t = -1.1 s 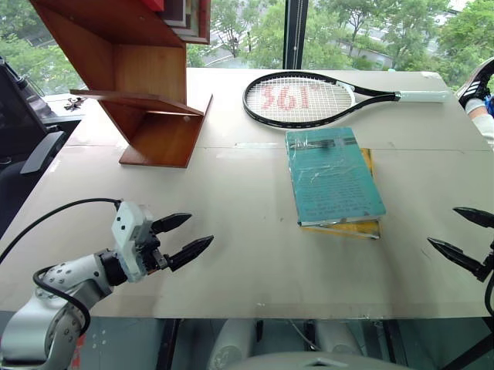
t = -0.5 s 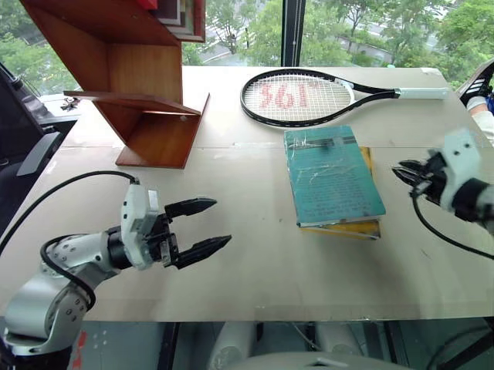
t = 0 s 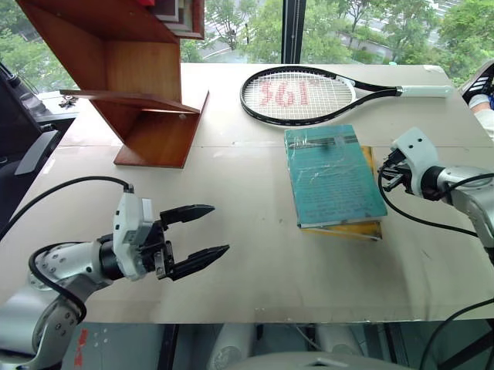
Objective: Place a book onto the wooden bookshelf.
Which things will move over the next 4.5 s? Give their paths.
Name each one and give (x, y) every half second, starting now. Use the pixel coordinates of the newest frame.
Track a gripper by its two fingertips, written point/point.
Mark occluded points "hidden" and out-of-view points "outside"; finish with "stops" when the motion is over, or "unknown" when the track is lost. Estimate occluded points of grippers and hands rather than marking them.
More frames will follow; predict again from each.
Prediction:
teal book: (332, 174) (311, 171) (302, 170) (296, 169) (309, 168) (307, 165) (296, 130) (266, 38) (186, 65) (122, 86)
left gripper: (215, 208)/(230, 246) (206, 203)/(223, 239) (220, 177)/(233, 193) (265, 164)/(256, 181) (289, 167)/(287, 185) (291, 164)/(289, 180) (267, 135)/(265, 146) (214, 42)/(209, 56) (155, 62)/(151, 75) (62, 35)/(77, 88)
right gripper: (378, 169)/(375, 173) (350, 169)/(349, 173) (398, 184)/(383, 202) (404, 200)/(374, 243) (415, 204)/(379, 246) (417, 205)/(381, 247) (404, 195)/(372, 240) (378, 164)/(354, 209) (372, 139)/(347, 189) (365, 123)/(340, 177)

